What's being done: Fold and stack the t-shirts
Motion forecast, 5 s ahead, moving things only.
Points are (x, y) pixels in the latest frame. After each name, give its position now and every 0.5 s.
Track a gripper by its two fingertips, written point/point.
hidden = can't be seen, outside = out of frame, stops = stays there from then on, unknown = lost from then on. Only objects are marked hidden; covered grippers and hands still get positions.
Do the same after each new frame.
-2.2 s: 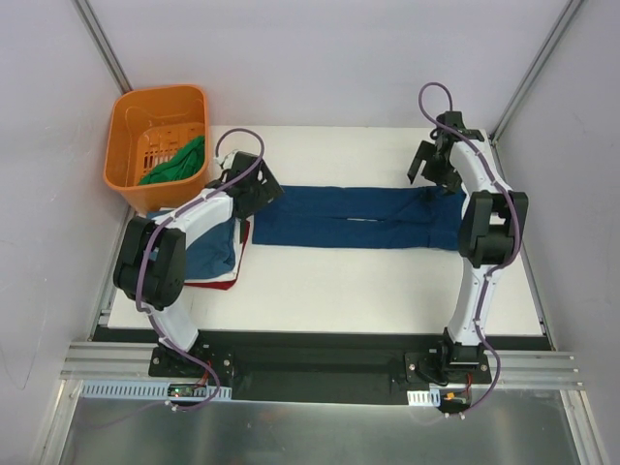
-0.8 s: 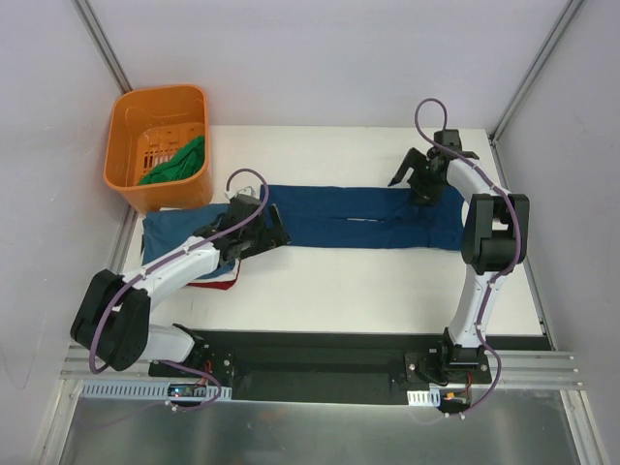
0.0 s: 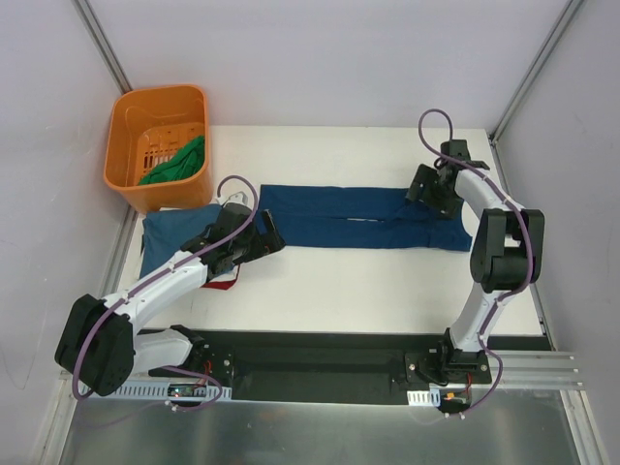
robot's left gripper: (255, 252)/(284, 242) (255, 253)/(285, 243) (255, 254)/(285, 244) (255, 255)/(285, 245) (255, 256)/(285, 246) (256, 256)/(285, 246) (256, 256)/(285, 246) (256, 255)/(285, 246) (256, 254)/(285, 245) (256, 253)/(286, 244) (269, 232)/(299, 225)
robot's right gripper: (409, 204)/(437, 217) (419, 214)/(429, 218) (419, 211)/(421, 212) (418, 207)/(421, 209) (417, 206)/(423, 208) (417, 204)/(424, 207) (415, 204)/(420, 206) (417, 210)/(419, 211) (408, 202)/(408, 202) (387, 178)/(390, 181) (383, 181)/(408, 197)

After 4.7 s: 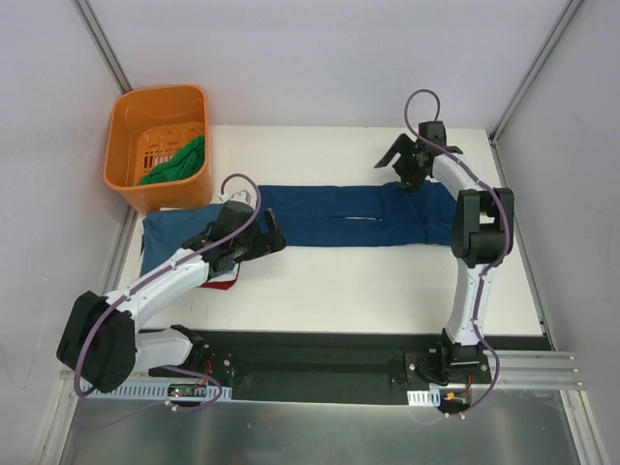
navy blue t-shirt: (359, 215) (360, 215) (361, 216) (352, 238) (343, 238) (342, 238) (342, 238) (342, 238) (341, 239) (339, 242) (335, 238)
robot's left gripper: (257, 251)/(286, 242) (284, 218)/(313, 212) (294, 240)/(321, 233) (362, 310)/(391, 309) (364, 295)/(395, 298) (309, 303)/(339, 310) (284, 313)/(309, 312) (307, 316)/(315, 315) (310, 323)/(313, 322) (305, 332)/(307, 332) (304, 311)/(305, 311)
robot's right gripper: (377, 167)/(396, 185) (389, 199)/(415, 214) (400, 205)/(423, 223) (371, 174)/(393, 188) (348, 164)/(370, 175) (397, 193)/(428, 201) (382, 287)/(408, 298) (371, 317)/(393, 325) (370, 326)/(381, 329) (373, 334)/(373, 334) (371, 307)/(371, 307)

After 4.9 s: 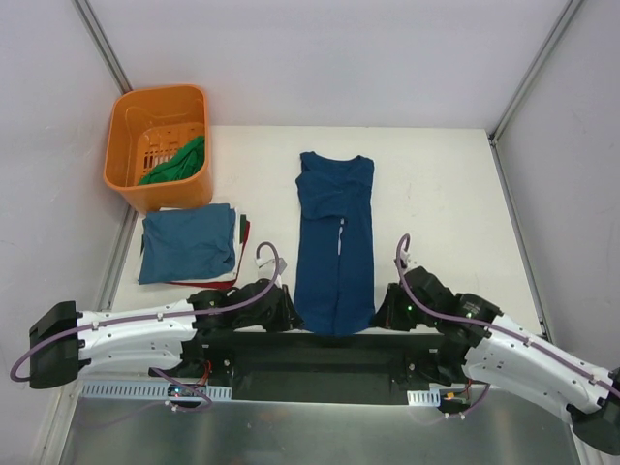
navy blue t-shirt: (335, 245) (335, 219) (335, 217) (335, 216) (335, 216) (335, 216) (335, 216) (335, 216) (335, 220) (329, 262) (327, 270)
robot's left gripper: (302, 322)/(304, 322) (305, 260)/(306, 260) (307, 234)/(309, 234) (299, 229)/(316, 227) (282, 243)/(310, 237) (271, 279)/(296, 271) (297, 270)/(303, 268) (304, 269)/(305, 269) (303, 272)/(304, 272) (300, 292)/(300, 292) (289, 280)/(290, 280)
robot's right gripper: (372, 322)/(372, 322) (372, 255)/(372, 255) (368, 226)/(368, 226) (361, 218)/(372, 220) (345, 235)/(374, 239) (365, 268)/(395, 275) (365, 268)/(394, 278) (367, 272)/(385, 279) (368, 273)/(368, 273) (367, 306)/(368, 306) (374, 291)/(374, 291)

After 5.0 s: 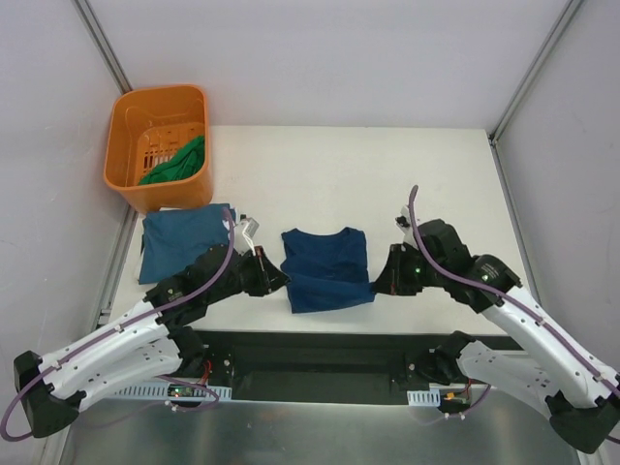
navy blue t-shirt: (327, 270) (326, 265) (328, 258) (330, 251) (330, 251) (330, 251) (332, 258) (334, 276) (334, 276) (336, 275) (320, 273)
robot's left gripper: (289, 277)/(289, 277) (279, 241)/(280, 241) (281, 222)/(281, 222) (292, 214)/(297, 213) (279, 216)/(309, 209) (300, 235)/(325, 227) (309, 262)/(335, 257) (301, 279)/(329, 280) (275, 280)/(304, 273) (303, 274)/(313, 272) (302, 265)/(303, 265)
robot's right gripper: (374, 288)/(374, 288) (371, 246)/(371, 246) (364, 226)/(364, 226) (368, 224)/(372, 225) (350, 210)/(375, 220) (334, 219)/(358, 230) (337, 222)/(361, 233) (364, 228)/(392, 235) (398, 259)/(429, 269) (405, 257)/(438, 268) (408, 260)/(441, 270)

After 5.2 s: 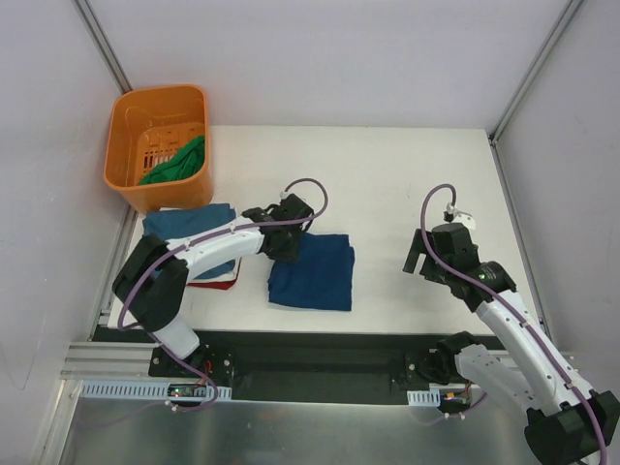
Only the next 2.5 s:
navy blue t-shirt: (312, 272) (253, 264) (226, 252) (204, 242) (197, 241) (194, 241)
robot's left gripper: (289, 260)/(290, 260) (237, 244)/(238, 244) (214, 218)/(215, 219) (180, 215)/(182, 215) (168, 216)/(172, 216) (156, 209)/(195, 209)

